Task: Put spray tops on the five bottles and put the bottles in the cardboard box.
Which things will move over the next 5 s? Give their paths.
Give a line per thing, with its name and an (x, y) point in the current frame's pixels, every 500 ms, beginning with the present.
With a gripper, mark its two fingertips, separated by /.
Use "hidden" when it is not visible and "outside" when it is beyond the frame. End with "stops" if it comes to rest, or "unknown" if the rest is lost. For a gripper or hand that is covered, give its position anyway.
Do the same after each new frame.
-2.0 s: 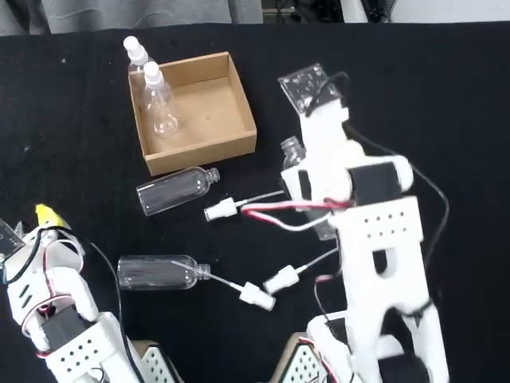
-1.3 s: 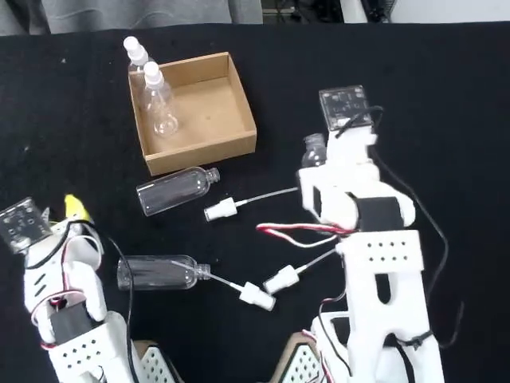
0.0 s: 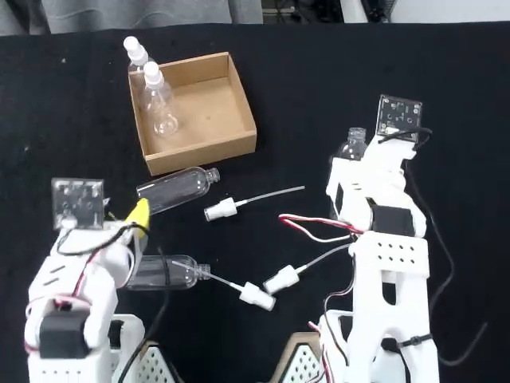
left gripper: (145, 199)/(109, 199) (179, 209)/(145, 202) (210, 223)/(178, 212) (216, 205)/(189, 213) (222, 188)/(199, 214) (226, 189)/(202, 220) (227, 189)/(203, 226) (226, 187)/(203, 229) (223, 189)/(202, 226) (216, 196)/(200, 221) (216, 202)/(201, 224)

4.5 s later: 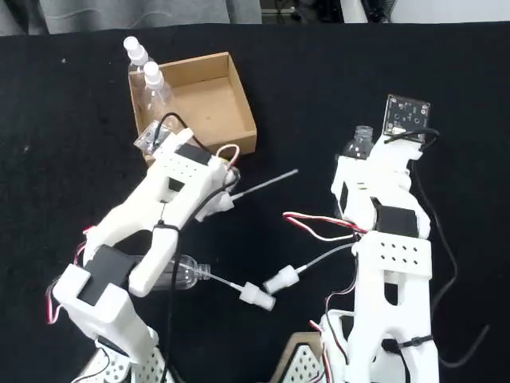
white spray top with tube: (237, 196) (238, 210) (238, 223) (238, 236) (230, 235) (222, 233) (219, 226) (206, 217) (199, 210) (195, 186) (188, 165)
left gripper: (216, 196)/(200, 221) (216, 202)/(201, 224) (216, 208)/(202, 228) (217, 214)/(202, 231) (209, 213)/(197, 229) (202, 211)/(191, 227) (197, 203)/(183, 225) (184, 196)/(171, 219) (178, 188)/(169, 204) (172, 157)/(166, 174) (162, 132)/(157, 146)

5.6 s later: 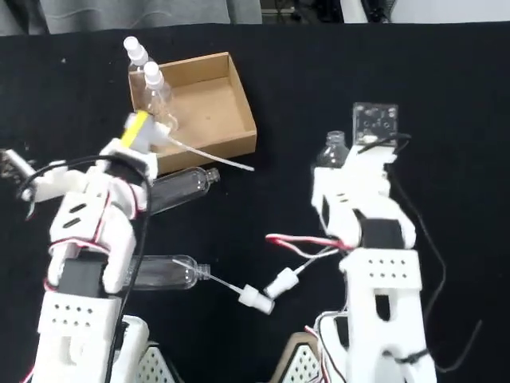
clear plastic bottle: (335, 176) (309, 181) (288, 189) (272, 192) (254, 199) (247, 200) (244, 201) (242, 201) (242, 202) (239, 205) (237, 208)
white spray top with tube: (175, 144) (143, 142) (132, 144) (117, 144) (120, 148) (120, 148) (123, 152) (136, 163) (141, 165) (158, 169) (175, 173)
left gripper: (144, 112)/(136, 117) (107, 117)/(99, 122) (95, 123)/(87, 128) (79, 126)/(72, 132) (82, 129)/(75, 135) (83, 130)/(75, 135) (87, 132)/(79, 137) (102, 139)/(93, 143) (108, 140)/(99, 145) (130, 142)/(121, 145) (151, 144)/(142, 147)
right gripper: (315, 163)/(351, 162) (286, 174)/(322, 165) (266, 186)/(300, 172) (249, 191)/(281, 175) (233, 200)/(263, 179) (228, 203)/(257, 178) (226, 204)/(254, 177) (226, 205)/(253, 175) (225, 206)/(252, 175) (221, 210)/(247, 178) (218, 214)/(243, 180)

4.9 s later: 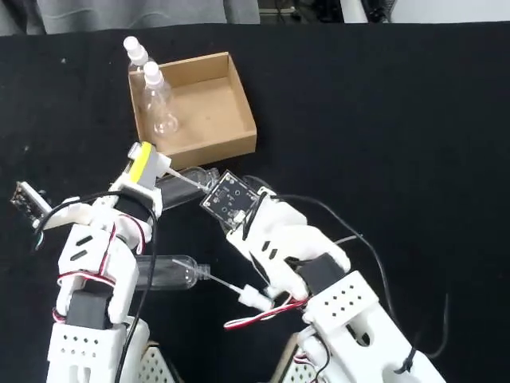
white spray top with tube: (172, 172) (188, 180) (200, 187) (206, 189) (208, 189) (206, 189) (206, 188) (207, 188) (212, 189) stops
left gripper: (147, 143)/(138, 146) (167, 148)/(157, 151) (182, 155)/(171, 157) (191, 158)/(178, 160) (194, 159)/(180, 160) (200, 162)/(178, 167) (203, 163)/(177, 170) (205, 162)/(178, 169) (211, 163)/(182, 170) (194, 156)/(166, 165) (152, 146)/(124, 162)

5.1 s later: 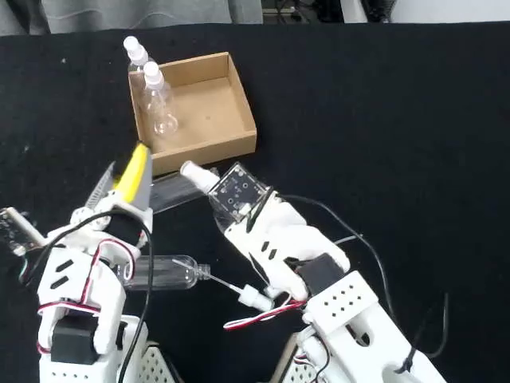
clear plastic bottle: (234, 206) (226, 193) (215, 197) (208, 208) (209, 213) (211, 215) (212, 213) (214, 211) (217, 209) (216, 195) (183, 158)
white spray top with tube: (212, 188) (206, 170) (191, 179) (186, 193) (201, 205) (210, 211) (210, 209) (211, 207) (214, 205) (215, 191) (178, 146)
left gripper: (143, 144)/(115, 162) (115, 142)/(93, 160) (129, 150)/(119, 157) (166, 156)/(155, 158) (178, 159)/(168, 160) (166, 163)/(157, 163) (120, 168)/(112, 170) (90, 175)/(83, 178) (82, 183)/(76, 186) (80, 186)/(73, 189) (79, 186)/(73, 189)
right gripper: (214, 212)/(241, 181) (202, 198)/(232, 167) (185, 204)/(217, 167) (181, 219)/(210, 181) (186, 223)/(212, 185) (189, 224)/(214, 188) (189, 222)/(217, 187) (190, 220)/(220, 185) (192, 217)/(223, 182) (189, 203)/(223, 164) (161, 170)/(195, 138)

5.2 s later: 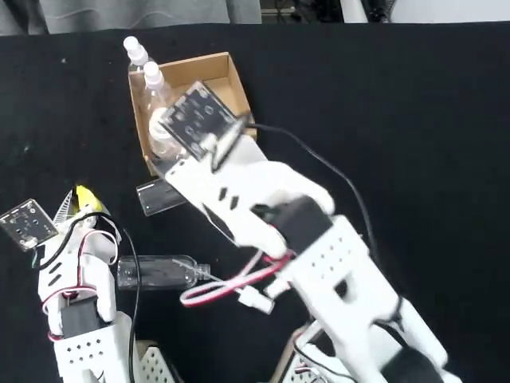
clear plastic bottle: (170, 144) (166, 136) (163, 128) (163, 130) (164, 133) (165, 135) (165, 135) (165, 135) hidden hidden hidden
white spray top with tube: (163, 128) (160, 115) (157, 102) (157, 103) (157, 108) (159, 110) hidden hidden hidden hidden hidden
right gripper: (150, 156)/(183, 128) (146, 142)/(180, 119) (143, 128)/(176, 110) (142, 127)/(175, 112) (143, 131)/(177, 116) (144, 133)/(180, 117) (144, 137)/(183, 118) (143, 143)/(185, 121) (141, 149)/(184, 124) (142, 154)/(184, 127) (143, 156)/(184, 129)

